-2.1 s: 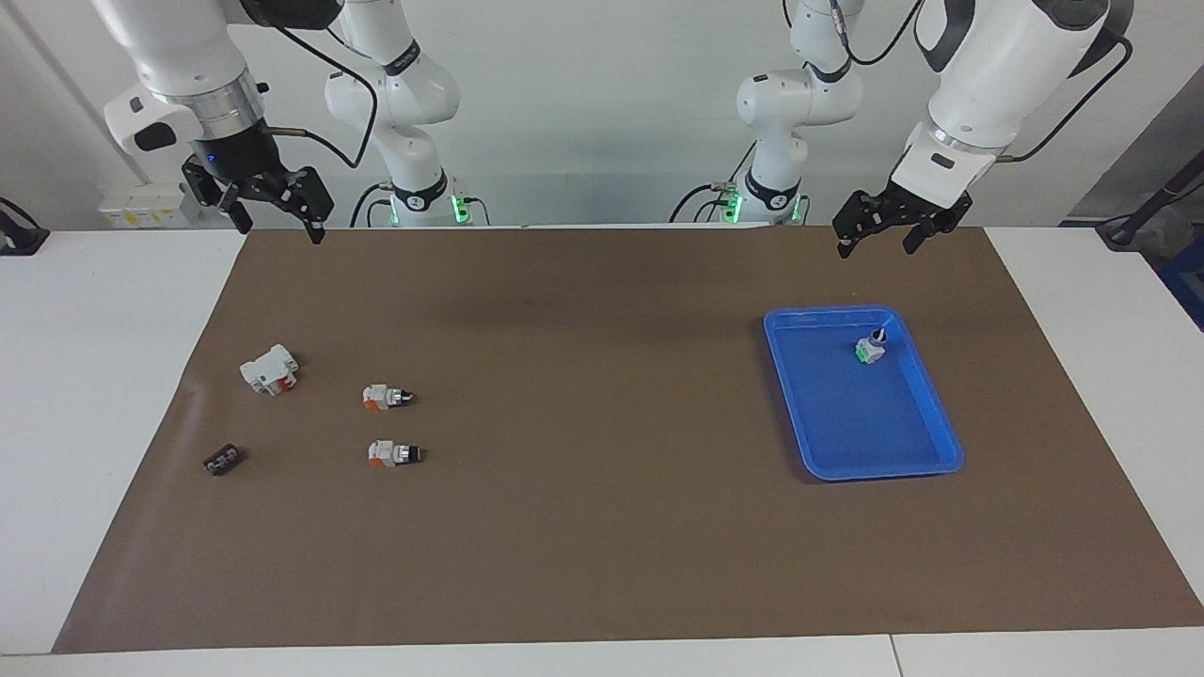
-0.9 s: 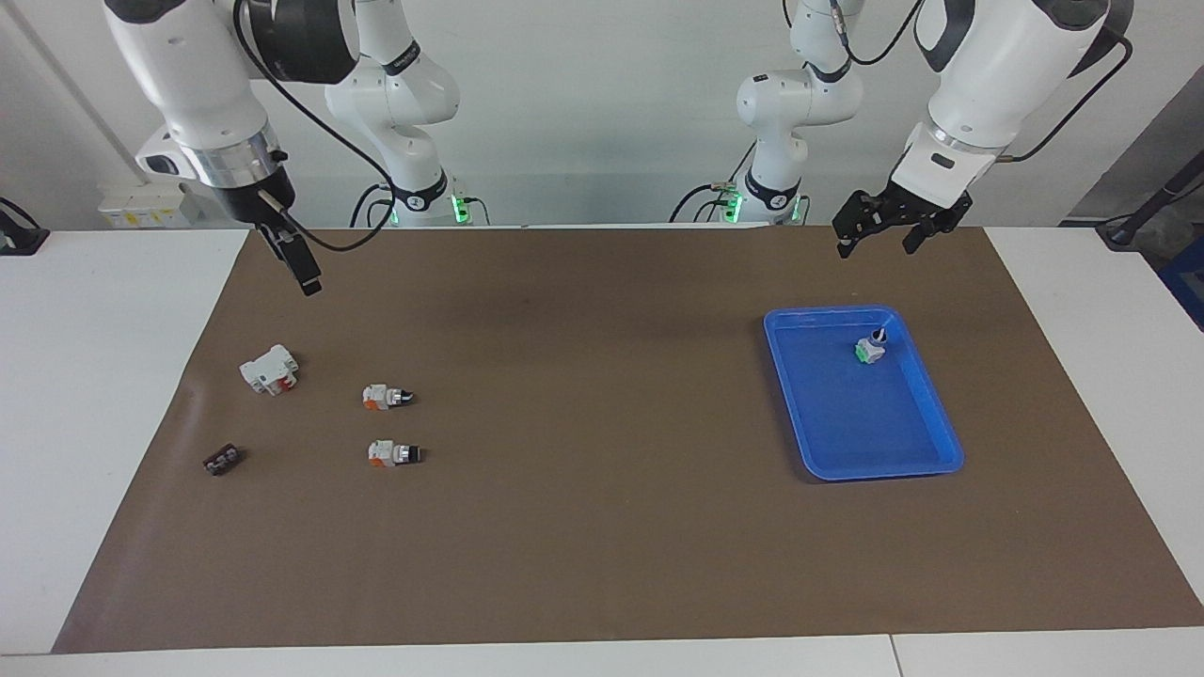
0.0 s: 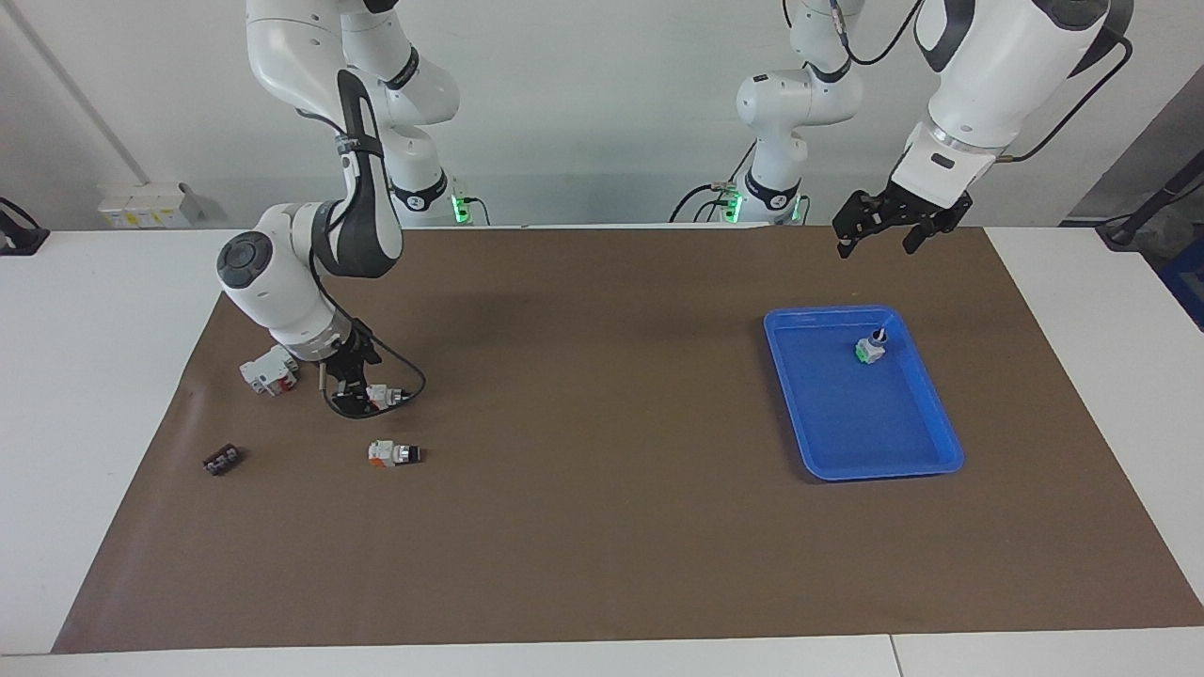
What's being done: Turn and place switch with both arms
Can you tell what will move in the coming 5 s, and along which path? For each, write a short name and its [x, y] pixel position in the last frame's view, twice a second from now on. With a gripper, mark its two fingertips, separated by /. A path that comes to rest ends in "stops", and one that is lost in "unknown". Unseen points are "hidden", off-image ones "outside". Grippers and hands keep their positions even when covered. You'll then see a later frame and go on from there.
white and orange rotary switch: [386, 397] [384, 394] [388, 388] [409, 361] [443, 322] [522, 280] [625, 265] [661, 254] stops
robot's left gripper: [846, 252]/[907, 247] [846, 252]/[907, 247] [846, 252]/[907, 247] [846, 252]/[907, 247] [846, 252]/[907, 247] [840, 246]/[902, 242] [788, 234]/[851, 235] [713, 226]/[767, 242] [705, 214]/[742, 242] [691, 233]/[715, 257] [689, 227]/[708, 248]
robot's right gripper: [377, 365]/[374, 411] [383, 360]/[380, 405] [385, 366]/[382, 405] [391, 375]/[390, 391] [442, 320]/[443, 337] [524, 282]/[527, 298] [623, 272]/[626, 288] [667, 252]/[671, 267] stops

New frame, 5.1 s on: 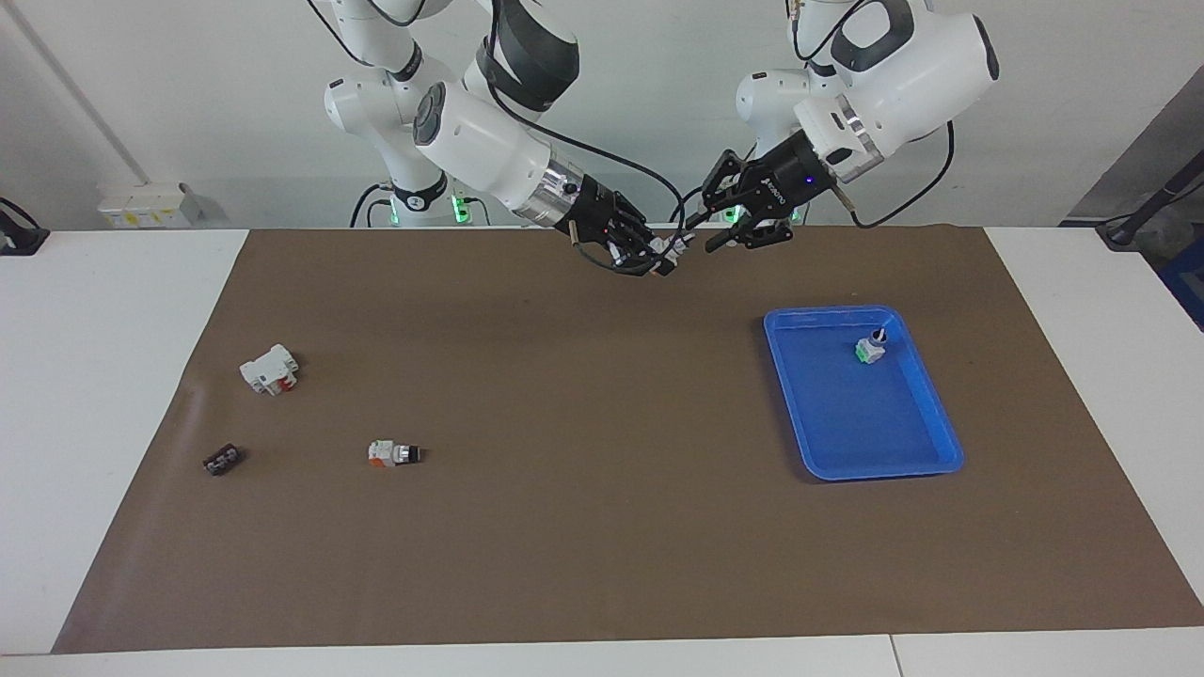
white and orange rotary switch: [668, 252] [668, 252] [668, 252] [667, 252] [666, 252] [666, 252] [666, 252] [666, 254] [668, 255] [675, 262] [696, 279]
robot's left gripper: [688, 227]/[707, 247] [688, 227]/[703, 244] [679, 224]/[693, 240] [680, 229]/[691, 241] [683, 233]/[688, 239] [682, 233]/[687, 238] [680, 233]/[685, 236] [680, 236]/[683, 235] [683, 240]/[683, 236] [686, 245]/[685, 240] [713, 265]/[713, 261]

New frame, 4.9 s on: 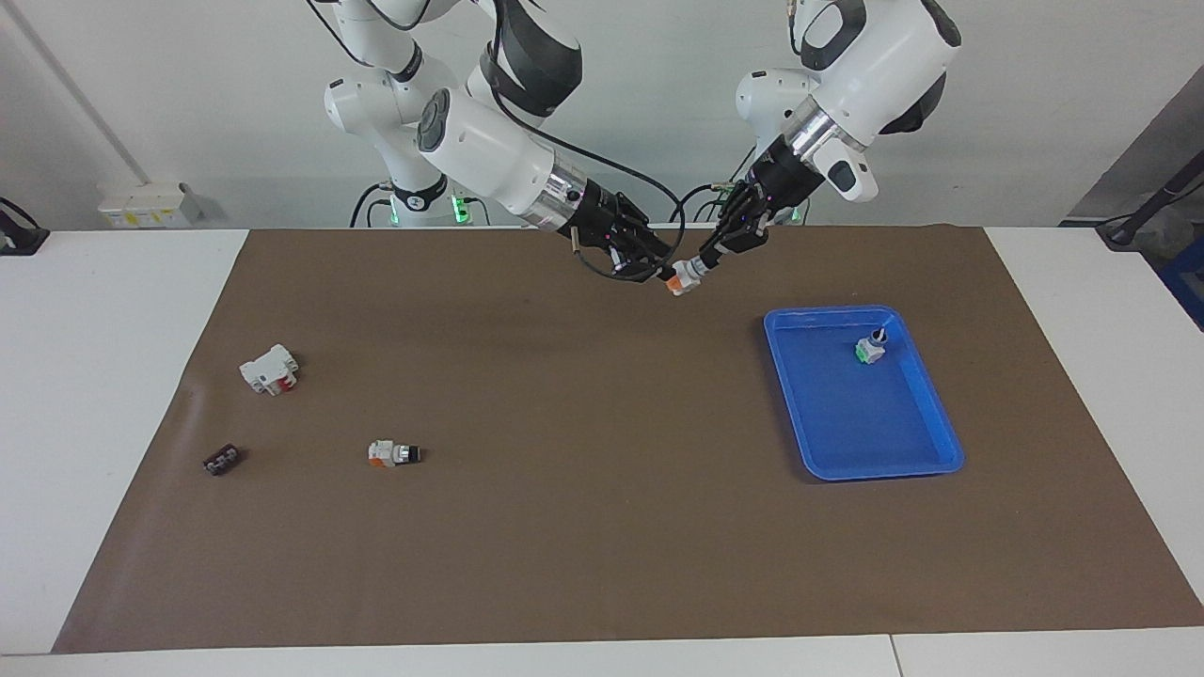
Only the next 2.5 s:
white and orange rotary switch: [689, 275] [729, 295] [791, 313] [836, 329] [839, 342] [823, 351]
robot's left gripper: [705, 259]/[704, 255] [745, 279]/[747, 276] [823, 299]/[828, 298] [860, 310]/[866, 310] [855, 345]/[862, 345] [851, 349]/[870, 353]
robot's right gripper: [669, 255]/[673, 275] [641, 231]/[655, 272] [556, 264]/[586, 285] [419, 311]/[467, 325] [289, 298]/[349, 309] [250, 259]/[314, 270]

